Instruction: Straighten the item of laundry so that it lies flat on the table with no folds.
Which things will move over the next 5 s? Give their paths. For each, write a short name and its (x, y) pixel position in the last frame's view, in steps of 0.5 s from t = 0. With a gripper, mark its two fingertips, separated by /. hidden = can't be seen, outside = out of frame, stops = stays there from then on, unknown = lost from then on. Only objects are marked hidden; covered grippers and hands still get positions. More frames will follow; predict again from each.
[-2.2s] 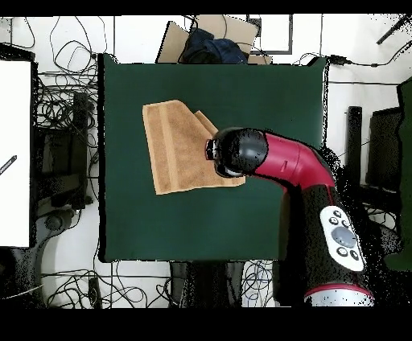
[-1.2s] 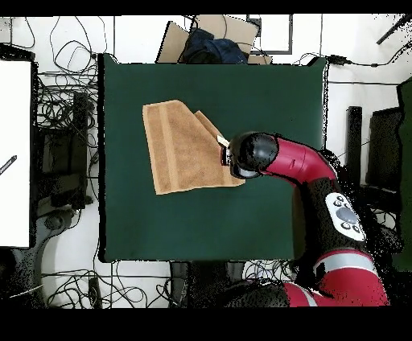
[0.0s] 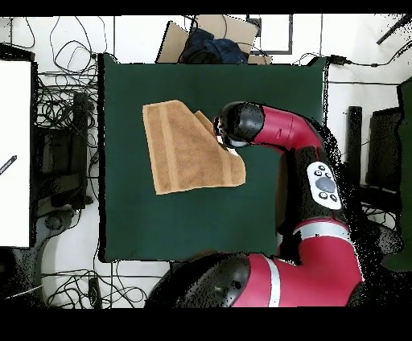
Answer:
gripper: (222, 127)/(234, 126) (215, 129)/(227, 127) (208, 135)/(220, 134) (207, 137)/(218, 135) (208, 132)/(220, 131) (212, 122)/(224, 121) (215, 119)/(228, 118) (214, 126)/(226, 125) (212, 130)/(224, 129) (215, 125)/(227, 124) (216, 124)/(229, 123)

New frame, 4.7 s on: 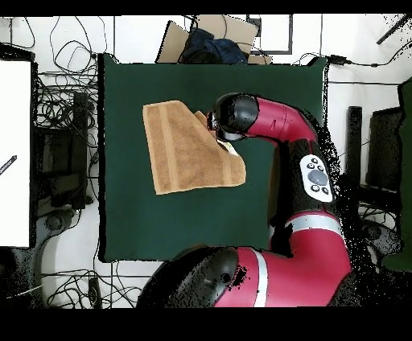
gripper: (215, 123)/(228, 122) (217, 125)/(229, 124) (215, 130)/(227, 129) (212, 136)/(224, 135) (211, 139)/(222, 138) (211, 138)/(222, 137) (211, 137)/(223, 137) (211, 137)/(223, 137) (218, 133)/(218, 133) (218, 132)/(218, 132) (214, 129)/(225, 128)

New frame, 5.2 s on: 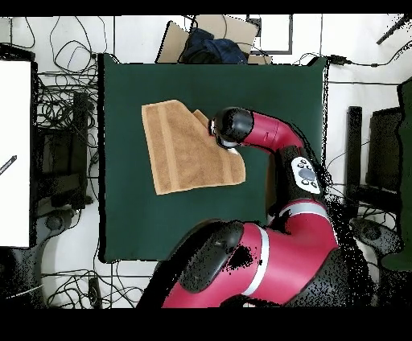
gripper: (214, 129)/(225, 128) (215, 131)/(226, 130) (216, 128)/(228, 127) (216, 128)/(227, 127) (215, 129)/(226, 128) (212, 129)/(224, 128) (202, 130)/(214, 128) (201, 127)/(213, 126) (201, 126)/(213, 126) (209, 125)/(209, 125) (209, 124)/(209, 124)

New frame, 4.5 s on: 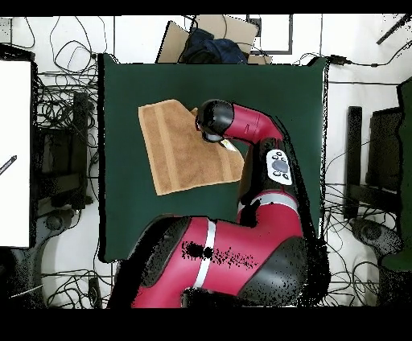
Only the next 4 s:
tan towel: (187, 149) (187, 148) (188, 148) (189, 148) (196, 147) (201, 146) stops
gripper: (209, 125)/(209, 125) (209, 125)/(209, 125) (210, 125)/(210, 125) (211, 126)/(211, 126) (225, 127)/(225, 127) (245, 124)/(245, 124) (241, 127)/(253, 128) (244, 127)/(256, 128) (228, 107)/(242, 107)

